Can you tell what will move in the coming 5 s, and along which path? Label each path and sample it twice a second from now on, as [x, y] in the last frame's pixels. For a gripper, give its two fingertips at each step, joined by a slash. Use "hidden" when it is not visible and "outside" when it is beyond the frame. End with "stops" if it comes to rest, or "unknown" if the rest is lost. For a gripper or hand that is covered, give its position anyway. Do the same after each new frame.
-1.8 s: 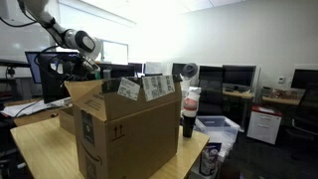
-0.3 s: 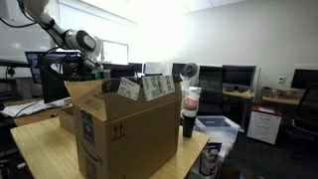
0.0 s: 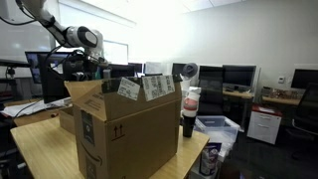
gripper: [90, 93]/[81, 93] [103, 82]/[98, 82] [117, 66]/[114, 67] [127, 55]/[127, 57] [136, 52]/[139, 54] [130, 71]/[138, 73] [118, 90]/[123, 89] [116, 90]/[117, 90] [114, 96]/[114, 96] [113, 101]/[113, 101] [117, 90]/[117, 90]

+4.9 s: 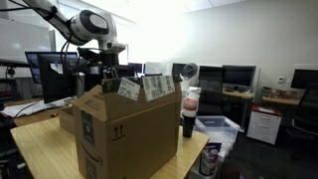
gripper: [115, 94]/[115, 94] [120, 88]/[121, 88] [120, 94]/[120, 94] [106, 99]/[107, 99] [92, 92]/[93, 92] [71, 87]/[72, 88] [44, 98]/[46, 99] [52, 118]/[54, 118] [62, 123]/[63, 123] [73, 105]/[74, 105] [81, 98]/[82, 98]

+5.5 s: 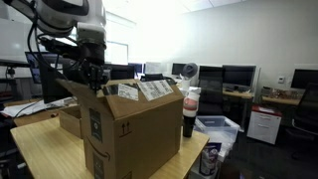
gripper: [92, 103]/[93, 103] [106, 95]/[106, 95] [114, 94]/[114, 94] [122, 92]/[122, 92] [129, 87]/[129, 87] [133, 84]/[133, 84] [134, 85]/[134, 85] [122, 90]/[122, 89] [123, 90]/[123, 90] [124, 94]/[125, 93] [121, 94]/[122, 93]

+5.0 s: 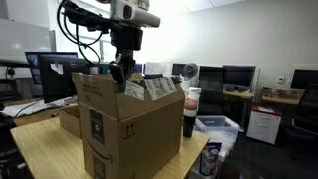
gripper: [121, 94]/[122, 93] [123, 90]/[123, 90] [127, 86]/[127, 86] [134, 82]/[135, 82] [136, 88]/[136, 88] [141, 92]/[141, 92] [143, 99]/[143, 99] [142, 108]/[143, 108] [145, 110]/[146, 109] [143, 106]/[143, 105] [134, 93]/[135, 93]

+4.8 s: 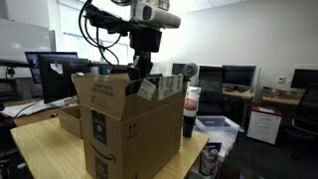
gripper: [137, 97]/[138, 97] [125, 91]/[126, 91] [115, 88]/[116, 88] [125, 88]/[126, 88] [140, 91]/[141, 91] [151, 93]/[150, 93] [156, 91]/[156, 91] [154, 85]/[154, 85] [143, 85]/[143, 85] [112, 89]/[113, 89] [81, 85]/[83, 85]

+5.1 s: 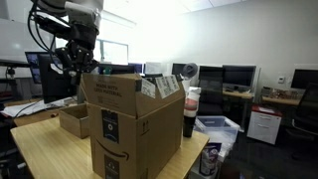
gripper: [76, 85]/[77, 85] [62, 84]/[64, 84] [72, 65]/[73, 65] [102, 66]/[103, 66] [113, 84]/[114, 83] [102, 83]/[103, 83] [82, 86]/[83, 86] [74, 93]/[76, 93] [70, 103]/[81, 103] [73, 101]/[94, 99] [81, 105]/[104, 100]

